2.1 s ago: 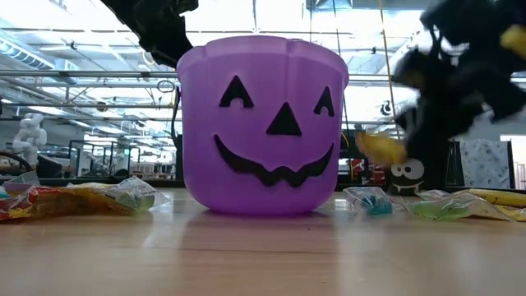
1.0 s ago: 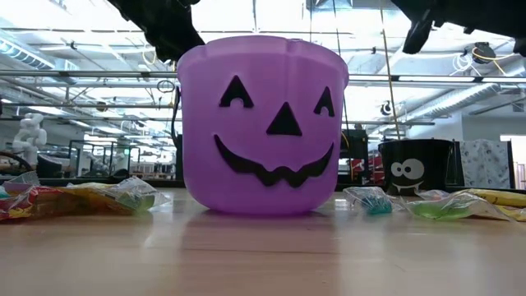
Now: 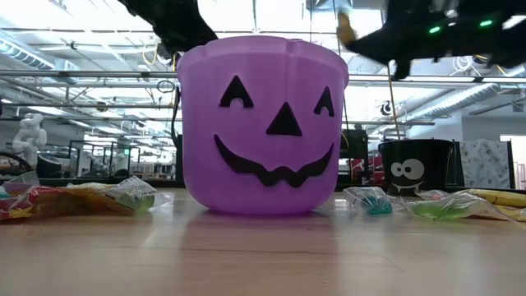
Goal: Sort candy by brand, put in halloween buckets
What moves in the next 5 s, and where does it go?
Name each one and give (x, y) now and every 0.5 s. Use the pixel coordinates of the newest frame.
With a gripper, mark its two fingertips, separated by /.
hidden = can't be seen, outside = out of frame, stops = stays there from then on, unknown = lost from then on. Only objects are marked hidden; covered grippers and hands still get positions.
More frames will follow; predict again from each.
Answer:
teal candy in clear wrapper: (12, 187) (12, 187) (12, 187) (12, 187) (12, 187) (12, 187) (13, 160) (12, 92) hidden hidden hidden
robot's left gripper: (222, 56)/(224, 51) (221, 56)/(223, 50) (191, 65)/(190, 58) (51, 91)/(28, 73) outside outside outside outside outside outside outside
robot's right gripper: (344, 49)/(344, 49) (288, 106)/(288, 106) (293, 67)/(298, 74) (326, 27)/(324, 39) (327, 27)/(324, 38) (327, 27)/(324, 38) (327, 28)/(325, 39) (328, 29)/(325, 40) stops

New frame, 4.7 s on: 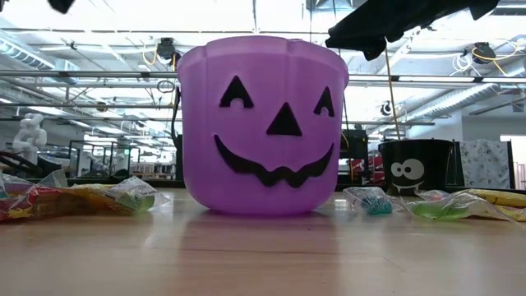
green candy in clear wrapper: (449, 208) (449, 208) (449, 208) (449, 208) (449, 208) (449, 208) (444, 201) (444, 183) hidden hidden hidden
robot's left gripper: outside outside outside (235, 34)/(236, 21) (211, 11)/outside (209, 14)/(208, 1) (209, 14)/(208, 1) (209, 14)/(208, 1) (209, 14)/(208, 1) (205, 15)/(204, 1) (201, 10)/outside
robot's right gripper: (329, 33)/(326, 42) (329, 33)/(326, 43) (338, 53)/(333, 61) (337, 53)/(333, 61) (406, 41)/(397, 57) (453, 151)/(439, 159) (459, 217)/(448, 215) (451, 150)/(447, 152) outside outside outside

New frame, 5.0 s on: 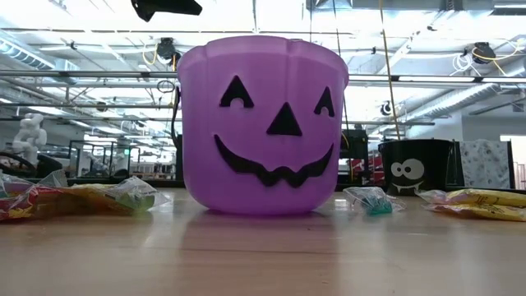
yellow candy packet: (97, 192) (97, 192) (97, 192) (97, 192) (104, 183) (120, 163) (136, 143) hidden hidden hidden hidden
robot's left gripper: (201, 10)/outside (190, 34)/(189, 25) (142, 82)/(141, 78) (84, 144)/(83, 143) (74, 183)/(62, 185) (77, 200)/(70, 202) (109, 163)/(108, 163) (154, 55)/(154, 55) outside outside outside
robot's right gripper: outside (291, 18)/(291, 21) (277, 35)/(280, 50) outside outside/(304, 5) outside/(305, 6) outside (328, 15)/(324, 32) (323, 35)/(319, 46) (327, 70)/(324, 72) (326, 88)/(327, 83)

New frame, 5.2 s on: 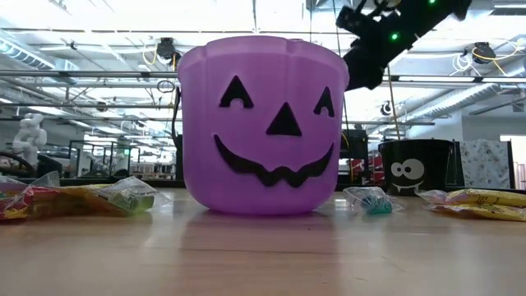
robot's left gripper: outside outside (196, 5)/(196, 5) (232, 76)/(232, 76) (241, 99)/(251, 97) (226, 45)/(232, 35) (216, 58)/(222, 52) (215, 58)/(220, 51) (212, 62)/(213, 53) stops
robot's right gripper: (324, 94)/(327, 89) (330, 126)/(333, 120) (315, 119)/(315, 115) (310, 102)/(310, 100) (325, 108)/(324, 107) (406, 103)/(403, 108) outside outside outside outside outside

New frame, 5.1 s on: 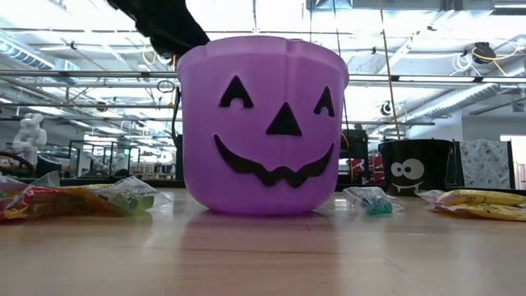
teal candy in clear wrapper: (25, 189) (25, 189) (25, 189) (25, 189) (25, 189) (25, 189) (25, 189) (56, 139) (95, 77) (134, 15) hidden
robot's left gripper: (213, 61)/(215, 52) (215, 59)/(217, 50) (215, 59)/(216, 50) (214, 60)/(216, 51) (196, 68)/(196, 58) (93, 88)/(80, 69) (20, 147)/outside (13, 200)/outside (20, 193)/(16, 196) (107, 42)/(106, 42) outside
robot's right gripper: outside outside (380, 39)/(380, 39) (396, 111)/(397, 111) (377, 85)/(388, 85) (372, 56)/(373, 62) (371, 60)/(372, 65) stops

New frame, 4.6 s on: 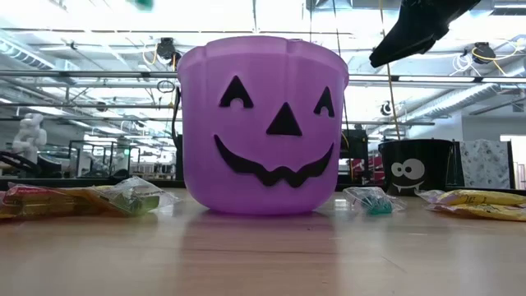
teal candy in clear wrapper: (374, 201) (374, 201) (374, 201) (374, 201) (374, 201) (374, 201) (374, 201) (374, 201) (374, 202) (387, 198) (409, 200)
robot's left gripper: outside outside outside outside outside (256, 65)/(256, 59) (226, 22)/(225, 11) (213, 29)/(212, 25) (211, 31)/(211, 28) stops
robot's right gripper: (371, 60)/(372, 65) (372, 61)/(372, 66) (372, 61)/(372, 66) (377, 61)/(375, 67) (386, 65)/(382, 73) (382, 104)/(377, 107) (383, 150)/(374, 146) (382, 185)/(372, 188) (384, 193)/(376, 197) (380, 187)/(380, 187) (411, 174)/(403, 179)

